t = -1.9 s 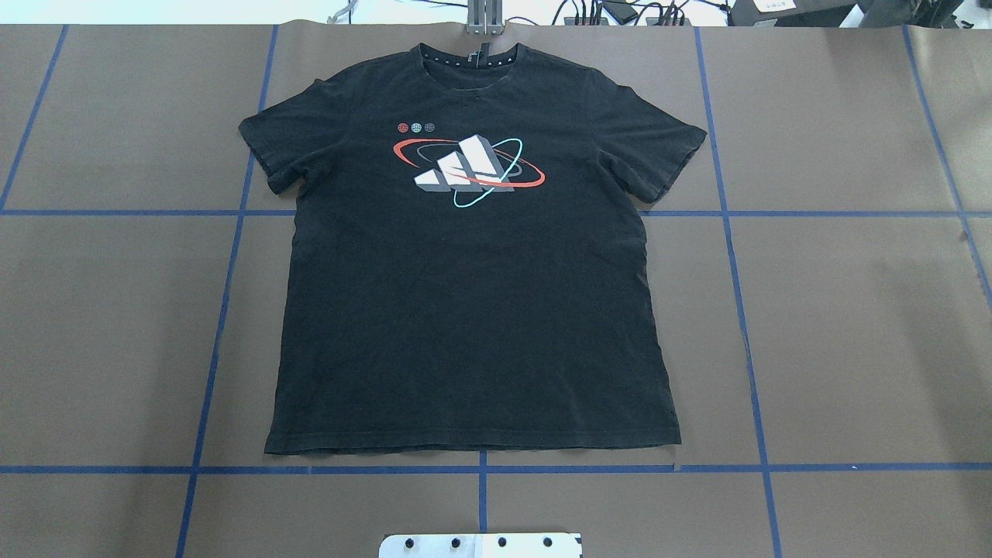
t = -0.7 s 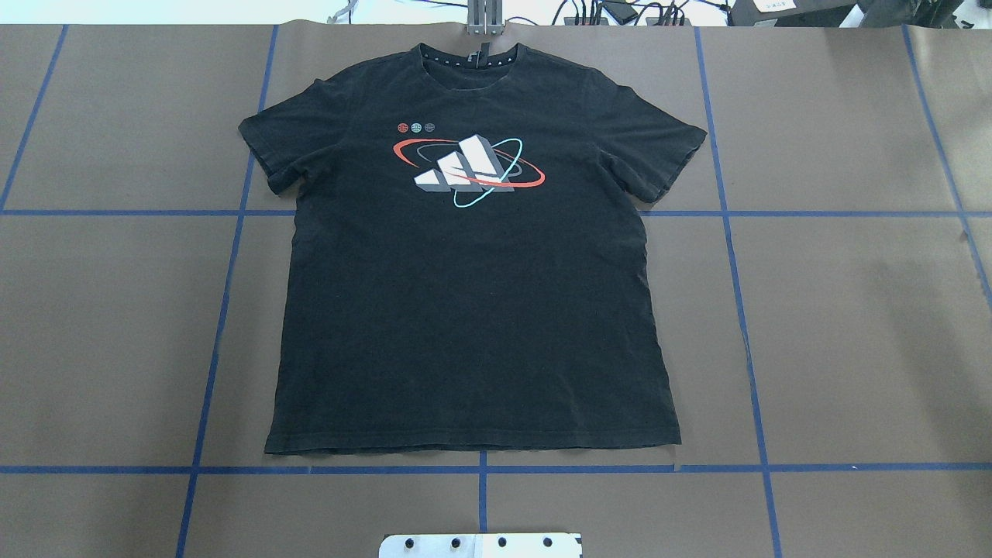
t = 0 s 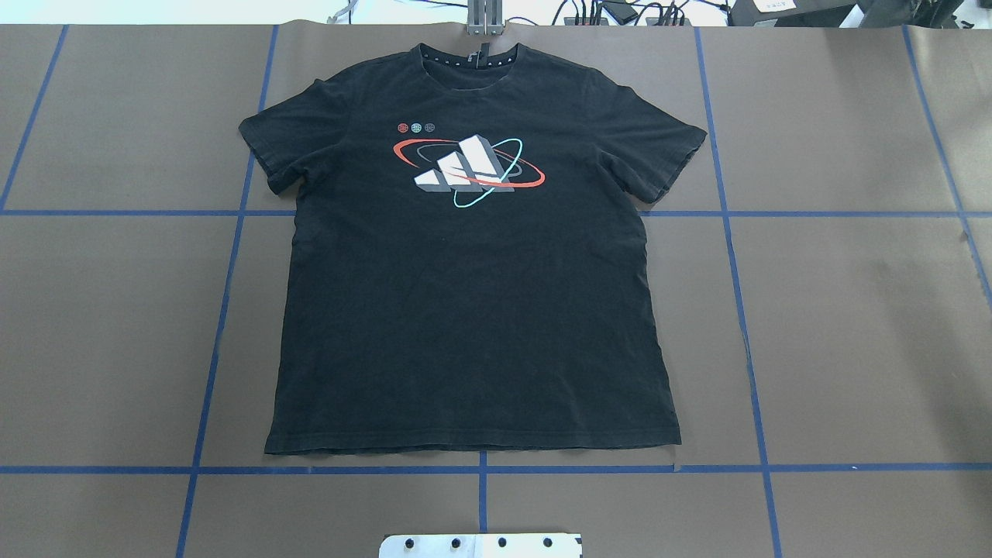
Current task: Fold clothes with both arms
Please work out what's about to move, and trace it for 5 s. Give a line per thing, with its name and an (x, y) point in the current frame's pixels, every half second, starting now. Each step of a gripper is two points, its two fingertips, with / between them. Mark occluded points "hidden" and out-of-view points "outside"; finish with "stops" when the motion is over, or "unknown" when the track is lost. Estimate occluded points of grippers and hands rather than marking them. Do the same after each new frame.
robot's left gripper: outside outside outside/(28, 73) (1, 42)/(46, 85) (9, 49)/(53, 92) stops
robot's right gripper: outside outside (850, 109)/(904, 97) (733, 100)/(785, 92) (700, 116)/(748, 110) (679, 130)/(726, 124) (674, 136)/(716, 130) (681, 140)/(714, 135) (687, 139)/(703, 136) (694, 134)/(694, 134) (666, 108)/(666, 108)

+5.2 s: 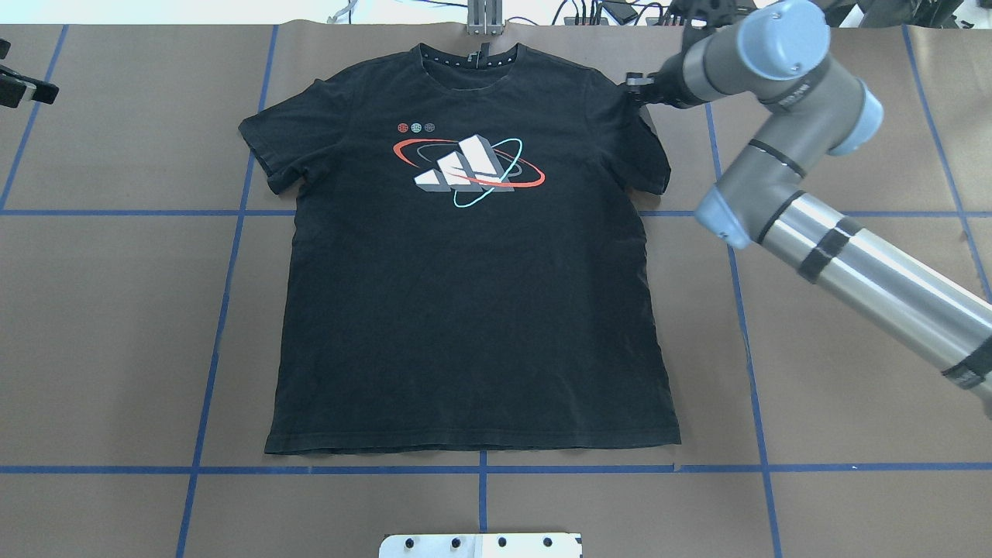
robot's left gripper: (10, 51)/(54, 94) (11, 51)/(55, 94) (12, 52)/(56, 94) (13, 52)/(56, 94) (45, 27)/(95, 59) (146, 44)/(196, 64) (211, 72)/(260, 87) (226, 93)/(272, 105) (239, 112)/(272, 118) (235, 120)/(263, 123) (236, 122)/(258, 124)
robot's right gripper: (635, 101)/(635, 101) (556, 96)/(556, 96) (527, 116)/(527, 116) (504, 117)/(531, 123) (532, 95)/(587, 105) (648, 91)/(706, 94) (752, 109)/(811, 105) (763, 114)/(822, 109) stops

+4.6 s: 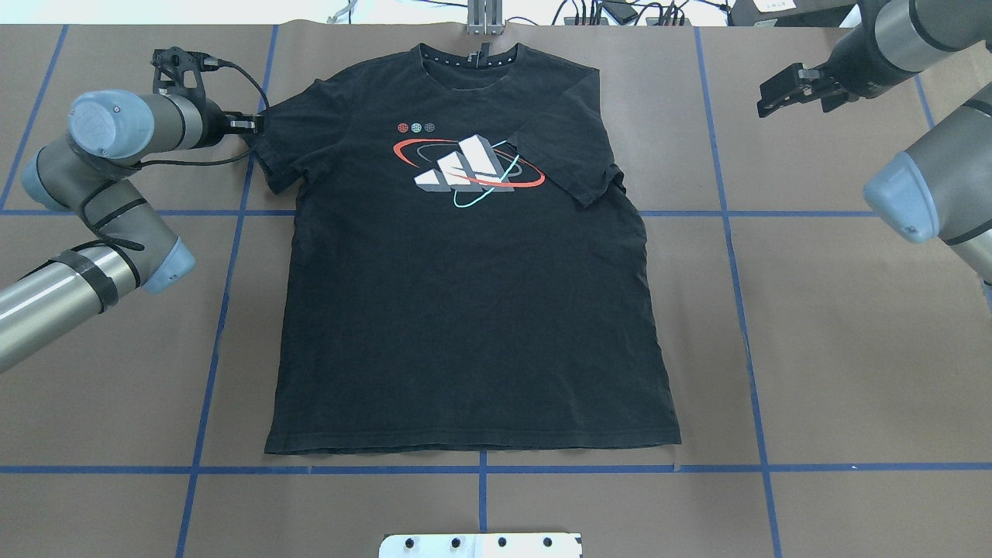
robot's left gripper: (234, 121)/(262, 124) (237, 123)/(257, 125) (240, 124)/(251, 125) (251, 119)/(251, 119) (273, 95)/(273, 95) (334, 103)/(334, 103) (394, 119)/(394, 119) (395, 118)/(411, 116) (361, 125)/(414, 124) (367, 167)/(421, 165) (336, 253)/(388, 253)
robot's right gripper: (761, 111)/(820, 106) (761, 111)/(820, 106) (761, 111)/(820, 106) (761, 111)/(820, 106) (760, 111)/(819, 106) (759, 110)/(818, 106) (759, 111)/(818, 106) (758, 111)/(817, 107) (742, 116)/(801, 116) (682, 163)/(743, 167) (664, 261)/(728, 266)

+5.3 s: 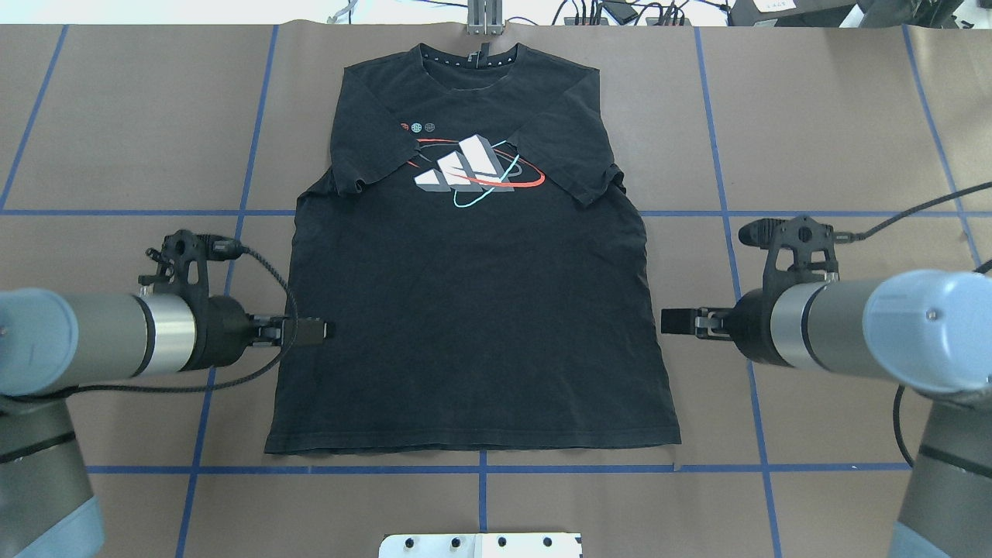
robot's left gripper: (284, 322)/(336, 327) (255, 391)/(308, 397) (257, 410)/(305, 417) (263, 425)/(303, 431) (268, 432)/(300, 437) (280, 440)/(287, 441) (273, 441)/(275, 442) (278, 441)/(279, 441) stops
robot's right gripper: (668, 322)/(732, 326) (678, 367)/(744, 369) (677, 369)/(743, 371) (676, 369)/(742, 371) (676, 369)/(742, 371) (676, 369)/(742, 371) (676, 370)/(742, 372) (665, 378)/(729, 383) (645, 398)/(705, 407) (646, 421)/(699, 431) (655, 433)/(700, 440)

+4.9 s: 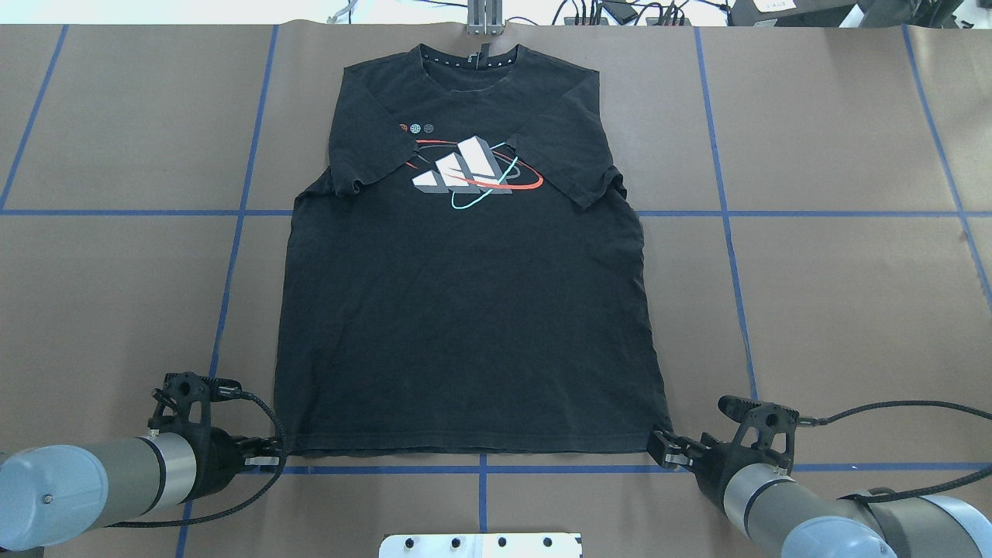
black printed T-shirt: (470, 265) (470, 265) (470, 265) (470, 265) (470, 265) (470, 265) (470, 265) (470, 266) (468, 272) (474, 330) (481, 374)
robot's left gripper: (283, 443)/(285, 443) (283, 444)/(285, 444) (283, 444)/(284, 444) (282, 444)/(284, 444) (283, 444)/(284, 444) (283, 444)/(285, 444) (284, 444)/(285, 444) (284, 444)/(286, 444) (284, 450)/(286, 451) (268, 491)/(270, 492) (259, 537)/(261, 539)
robot's right gripper: (655, 430)/(702, 438) (651, 446)/(688, 451) (660, 451)/(675, 453) (659, 451)/(676, 453) (660, 440)/(678, 442) (660, 431)/(679, 433) (659, 431)/(677, 434) (664, 431)/(667, 431) (665, 419)/(666, 419) (706, 485)/(707, 485) (719, 551)/(720, 551)

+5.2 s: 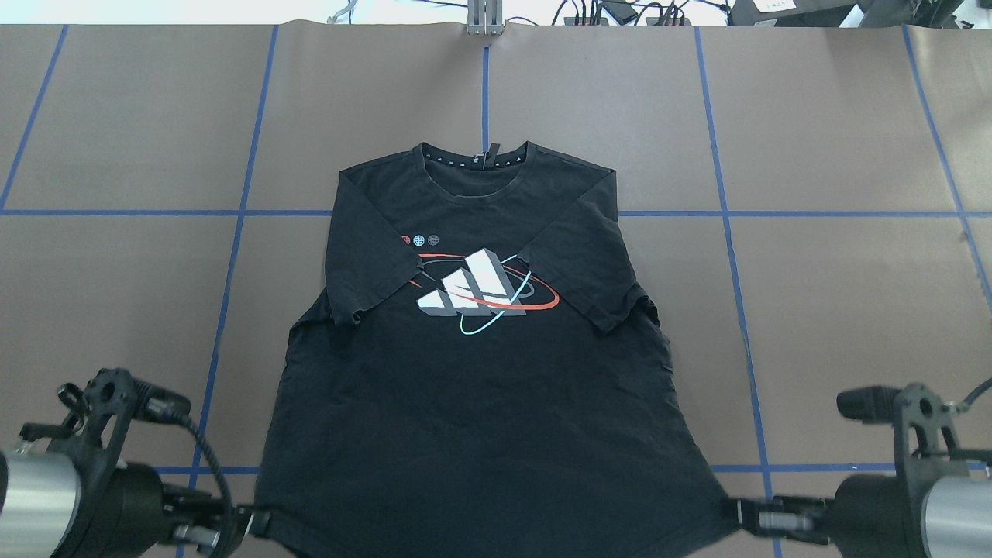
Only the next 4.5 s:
black printed T-shirt: (482, 378) (481, 338) (479, 294) (478, 267) (476, 260) stops
robot's left gripper: (264, 516)/(266, 517) (289, 356)/(291, 356) (270, 258)/(272, 259) (280, 199)/(282, 200) (296, 158)/(298, 159) (298, 160)/(300, 160) (300, 164)/(302, 165) (293, 156)/(322, 164) (278, 172)/(330, 192) (271, 243)/(320, 259)
robot's right gripper: (723, 510)/(724, 510) (687, 373)/(689, 373) (694, 283)/(695, 283) (672, 212)/(673, 212) (667, 176)/(668, 177) (657, 180)/(658, 180) (662, 187)/(663, 187) (650, 179)/(680, 184) (642, 170)/(702, 179) (644, 170)/(704, 179)

